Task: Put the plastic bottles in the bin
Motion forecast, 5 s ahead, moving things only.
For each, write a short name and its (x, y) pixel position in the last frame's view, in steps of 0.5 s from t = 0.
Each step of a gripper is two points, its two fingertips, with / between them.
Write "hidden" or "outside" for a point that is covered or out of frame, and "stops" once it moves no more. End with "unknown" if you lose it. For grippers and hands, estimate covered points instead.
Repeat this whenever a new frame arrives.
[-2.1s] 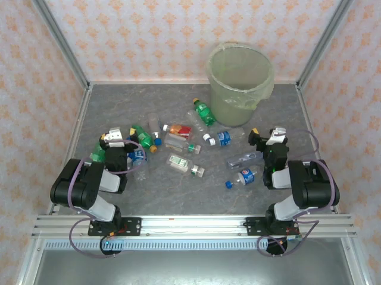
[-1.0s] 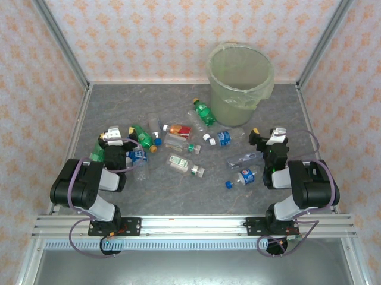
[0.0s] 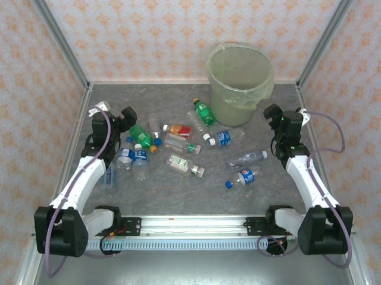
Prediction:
small blue-label bottle with blue cap: (243, 178) (243, 178) (243, 177) (242, 177) (242, 177) (242, 178) (242, 177) (242, 177) (244, 177) (245, 175) (247, 160)
robot's left gripper: (111, 121)/(129, 110) (134, 136)/(152, 129) (147, 140)/(165, 135) (153, 141)/(172, 137) (153, 138)/(172, 134) (154, 139)/(173, 136) (154, 138)/(174, 135) (154, 138)/(173, 135) (152, 138)/(172, 135) (151, 137)/(171, 135) (150, 136)/(169, 133)
robot's right gripper: (273, 108)/(286, 124) (262, 123)/(276, 139) (251, 140)/(265, 156) (250, 157)/(262, 171) (250, 162)/(262, 176) (246, 170)/(255, 184) (244, 169)/(252, 181) (242, 166)/(250, 179) (241, 169)/(248, 180) (244, 166)/(250, 175) (246, 159)/(252, 167)

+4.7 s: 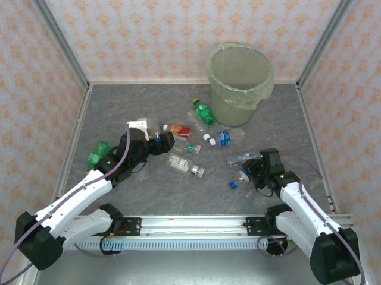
small blue-label bottle with blue cap: (246, 174) (248, 150) (257, 79) (245, 66) hidden hidden hidden hidden hidden hidden hidden
robot's left gripper: (151, 137)/(171, 135) (149, 136)/(168, 133) (147, 126)/(167, 123) (145, 126)/(166, 122) (150, 127)/(170, 123) (162, 132)/(182, 130) (168, 133)/(187, 133) (168, 132)/(188, 133) (167, 132)/(187, 133) (170, 132)/(190, 134) (171, 131)/(191, 132)
robot's right gripper: (245, 167)/(251, 176) (249, 141)/(255, 149) (258, 69)/(266, 77) (244, 53)/(255, 62) (243, 53)/(260, 66) (251, 74)/(270, 89) (252, 110)/(269, 126) (247, 139)/(260, 155) (244, 148)/(253, 164) (241, 153)/(249, 166) (242, 153)/(248, 161)

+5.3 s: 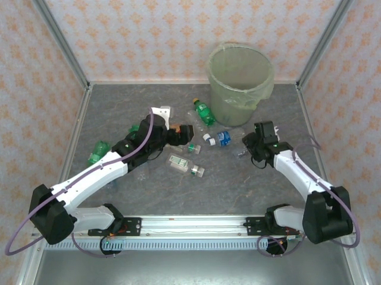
bluish clear bottle with white cap: (254, 147) (263, 107) (264, 69) (248, 75) hidden hidden hidden hidden hidden hidden hidden
robot's left gripper: (170, 126)/(190, 127) (157, 115)/(179, 112) (154, 112)/(175, 109) (151, 113)/(173, 109) (152, 114)/(174, 110) (143, 129)/(163, 120) (128, 143)/(146, 134) (127, 149)/(146, 141) stops
robot's right gripper: (247, 141)/(253, 149) (262, 102)/(269, 110) (258, 59)/(267, 66) (247, 56)/(261, 64) (243, 53)/(262, 64) (210, 70)/(233, 74) (180, 120)/(202, 116) (172, 155)/(190, 146) (173, 161)/(188, 151) (172, 163)/(186, 153) (170, 168)/(185, 156)

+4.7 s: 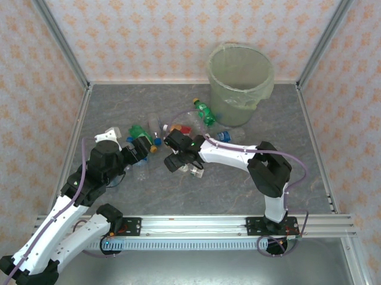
square clear bottle with green-white label: (184, 166) (185, 168) (185, 168) (186, 161) (210, 108) (237, 68) (239, 75) hidden hidden hidden hidden
robot's left gripper: (129, 149)/(146, 140) (128, 149)/(146, 140) (128, 149)/(145, 140) (130, 143)/(148, 135) (137, 132)/(155, 125) (143, 127)/(161, 120) (141, 129)/(159, 121) (131, 140)/(150, 129) (111, 162)/(128, 148) (95, 175)/(108, 156) (106, 181)/(117, 162)
robot's right gripper: (171, 164)/(185, 153) (172, 171)/(186, 159) (174, 172)/(185, 163) (175, 162)/(185, 155) (197, 104)/(210, 102) (238, 51)/(250, 56) (239, 52)/(254, 61) (227, 52)/(248, 62) (203, 64)/(225, 69) (204, 66)/(227, 72) (207, 66)/(230, 72)

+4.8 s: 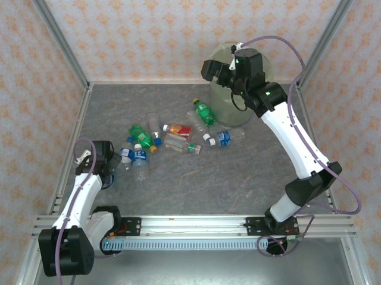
pale-label water bottle with blue cap: (109, 174) (115, 172) (120, 171) (120, 169) (126, 145) (154, 120) (171, 107) (180, 105) (188, 107) (191, 107) (205, 95)
blue-label bottle with white cap: (140, 163) (145, 160) (150, 159) stops
robot's left gripper: (99, 178)/(112, 160) (113, 180)/(123, 163) (118, 183)/(128, 168) (120, 176)/(126, 166) (126, 150)/(134, 142) (156, 131)/(166, 125) (170, 116)/(181, 115) (177, 113)/(189, 114) (186, 115)/(197, 117) (189, 115)/(200, 117) (174, 113)/(197, 115)
robot's right gripper: (206, 67)/(229, 72) (207, 66)/(230, 72) (207, 66)/(230, 72) (206, 72)/(228, 78) (207, 83)/(228, 89) (204, 83)/(224, 88) (203, 75)/(219, 81) (193, 72)/(203, 76) (185, 83)/(193, 84) (185, 88)/(190, 88) (203, 74)/(206, 76)

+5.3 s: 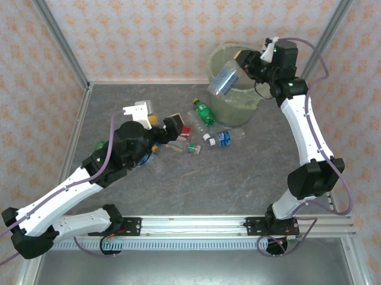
pale-label water bottle with blue cap: (228, 77) (243, 61) hidden hidden hidden hidden hidden hidden hidden hidden hidden
blue-label bottle with blue cap: hidden (129, 156) (129, 156) (129, 156) (129, 156) (129, 155) (128, 154) (127, 138) (157, 117) (170, 108) (172, 108)
robot's left gripper: (156, 117)/(178, 115) (138, 127)/(157, 119) (130, 133)/(150, 122) (118, 147)/(135, 133) (117, 162)/(130, 152) (123, 165)/(135, 156) (126, 164)/(136, 157) (124, 148)/(134, 142) (151, 122)/(162, 121) (166, 116)/(177, 117) (165, 115)/(177, 117)
robot's right gripper: (235, 58)/(239, 62) (260, 43)/(263, 48) (255, 38)/(267, 55) (233, 37)/(250, 50) (214, 45)/(233, 54) (209, 50)/(228, 59) (208, 51)/(227, 60) (203, 54)/(222, 62) (193, 62)/(204, 66) (170, 86)/(178, 87) (167, 88)/(175, 90)

